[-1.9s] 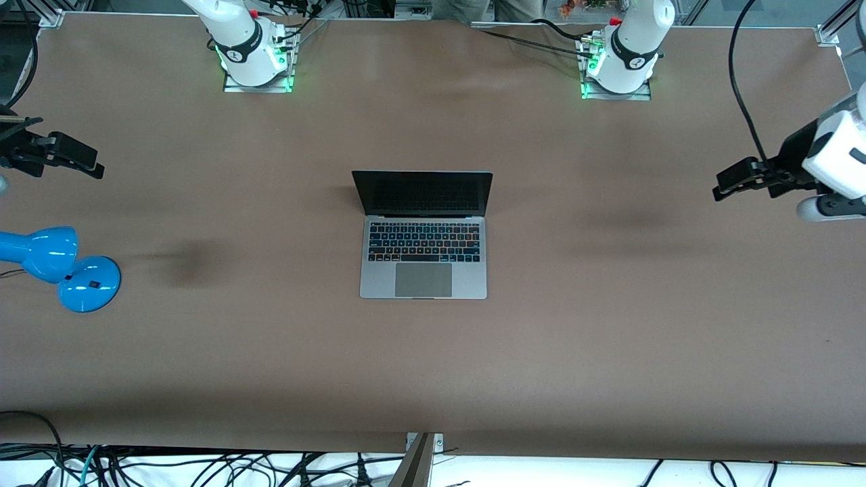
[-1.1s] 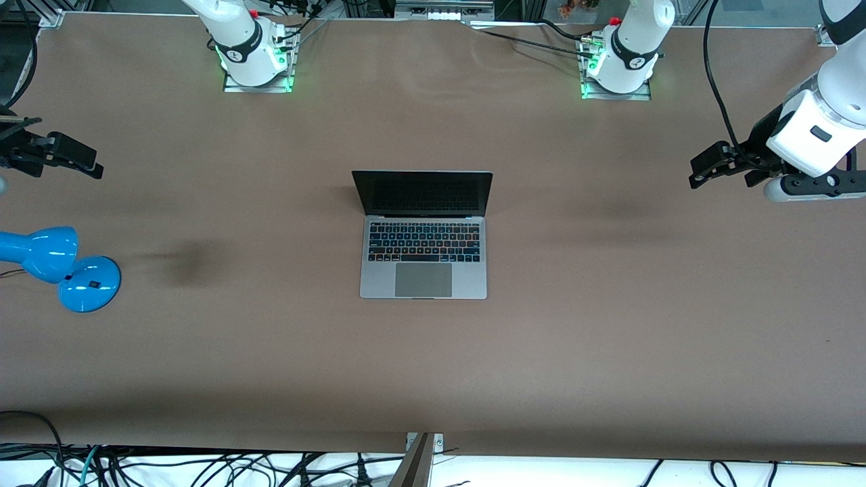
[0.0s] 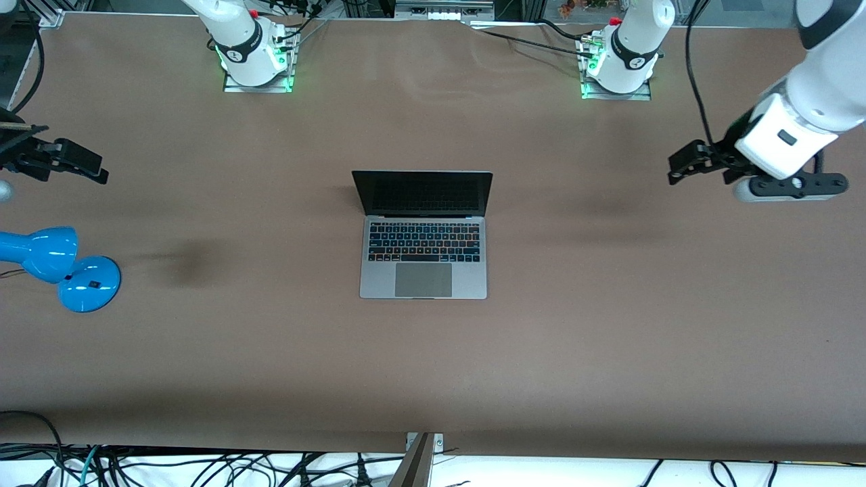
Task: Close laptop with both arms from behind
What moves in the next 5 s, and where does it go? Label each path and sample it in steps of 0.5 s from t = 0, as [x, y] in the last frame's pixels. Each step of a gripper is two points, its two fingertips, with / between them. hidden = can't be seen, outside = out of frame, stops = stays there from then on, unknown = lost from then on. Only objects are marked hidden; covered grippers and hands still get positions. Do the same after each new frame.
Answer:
robot's left gripper: [672, 179]/[723, 178] [604, 162]/[655, 159] [533, 129]/[583, 125] [487, 102]/[536, 97] [459, 97]/[503, 93] [465, 112]/[488, 109] [474, 128]/[475, 128] [474, 137]/[474, 137] [470, 157]/[470, 157] [466, 165]/[466, 165] [469, 178]/[470, 178]
robot's right gripper: [50, 177]/[104, 179] [80, 190]/[130, 190] [143, 199]/[183, 202] [207, 200]/[244, 205] [275, 191]/[305, 194] [315, 181]/[346, 184] [344, 176]/[373, 179] [378, 167]/[395, 168] [383, 168]/[391, 169] [390, 168]/[394, 168] [390, 172]/[393, 172]

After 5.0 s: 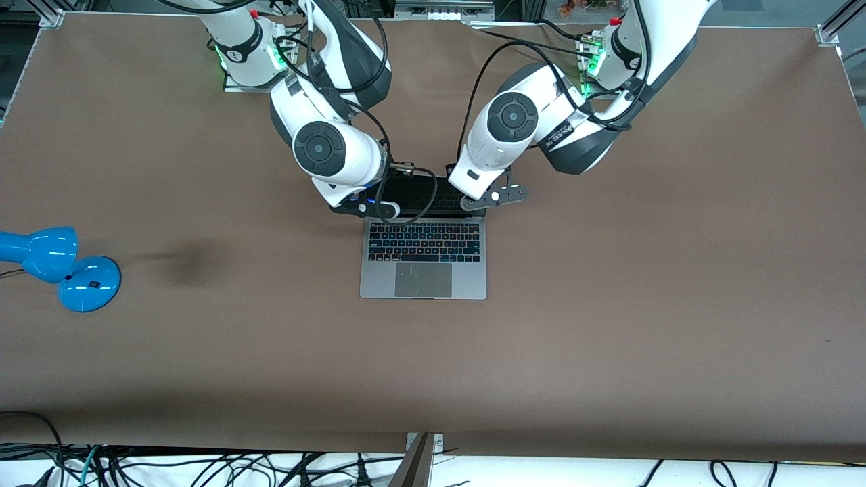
grey laptop: [424, 237] [424, 240] [424, 243] [424, 246] [424, 249] [424, 254] stops
robot's left gripper: [469, 177]/[470, 177] [468, 180]/[469, 180] [466, 189]/[467, 189] [466, 190]/[467, 190] [469, 198]/[469, 198] [472, 207]/[473, 207] [473, 214]/[473, 214] [472, 222]/[472, 222] [472, 226]/[472, 226] [475, 232]/[476, 232] [475, 238]/[475, 238]
robot's right gripper: [390, 171]/[393, 171] [397, 169]/[399, 170] [402, 165]/[404, 165] [390, 175]/[392, 175] [385, 180]/[386, 180] [379, 189]/[379, 189] [375, 197]/[376, 197] [374, 211]/[374, 211] [372, 220]/[373, 220] [373, 227]/[373, 227] [371, 233]/[372, 233]

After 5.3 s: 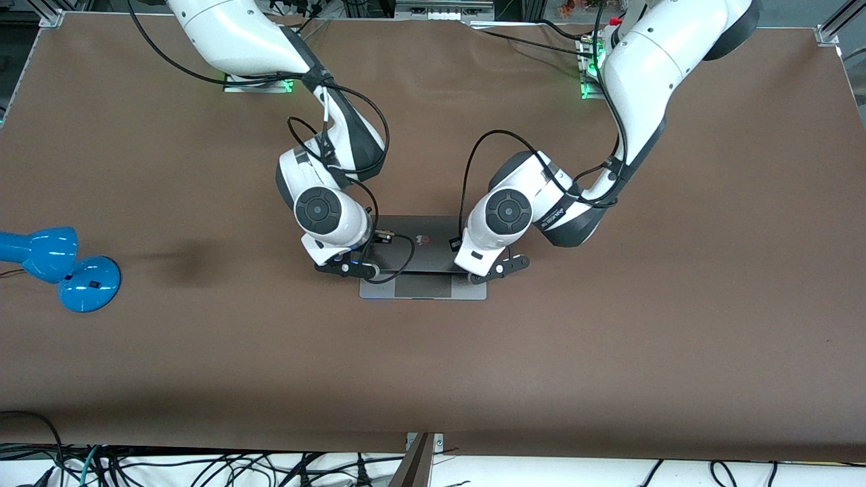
robot's left gripper: [472, 242]/[472, 242] [472, 244]/[472, 244] [473, 252]/[473, 252] [472, 258]/[472, 258] [471, 260]/[472, 260] [471, 260]/[472, 260] [465, 268]/[481, 261] [464, 255]/[501, 242] [487, 221]/[528, 211] [536, 194]/[584, 186] [585, 170]/[636, 164]
robot's right gripper: [370, 238]/[371, 238] [371, 248]/[371, 248] [370, 253]/[370, 253] [370, 257]/[370, 257] [370, 261]/[370, 261] [370, 261]/[370, 261] [358, 251]/[358, 251] [320, 244]/[320, 244] [232, 229]/[233, 229] [182, 225]/[184, 225] [105, 199]/[106, 200]

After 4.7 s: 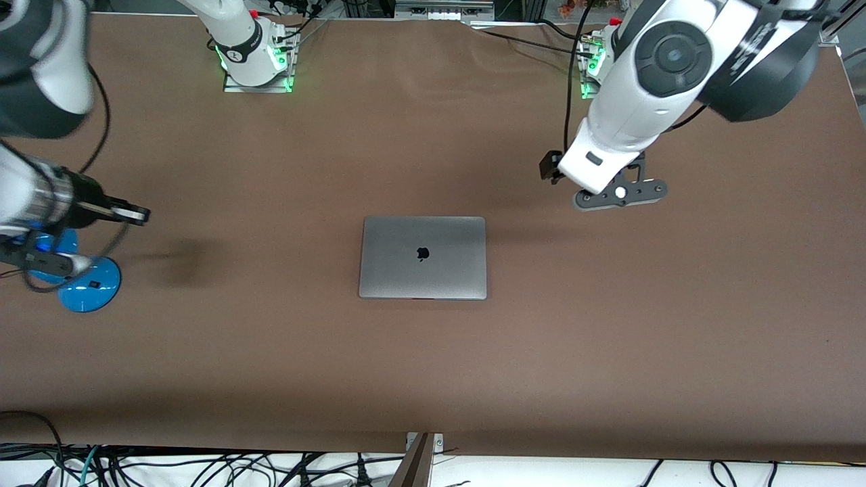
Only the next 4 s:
robot's left gripper: [553, 180]/[603, 173] [609, 160]/[661, 156] [656, 132]/[708, 131] [713, 121]/[766, 122] [717, 128]/[774, 128] [718, 159]/[776, 157] stops
robot's right gripper: [147, 216]/[148, 216] [96, 189]/[98, 190] [97, 188]/[99, 189] [116, 184]/[119, 185] [104, 187]/[106, 188] [97, 182]/[100, 182] [98, 181]/[100, 182] [87, 174]/[123, 184] [64, 170]/[119, 182]

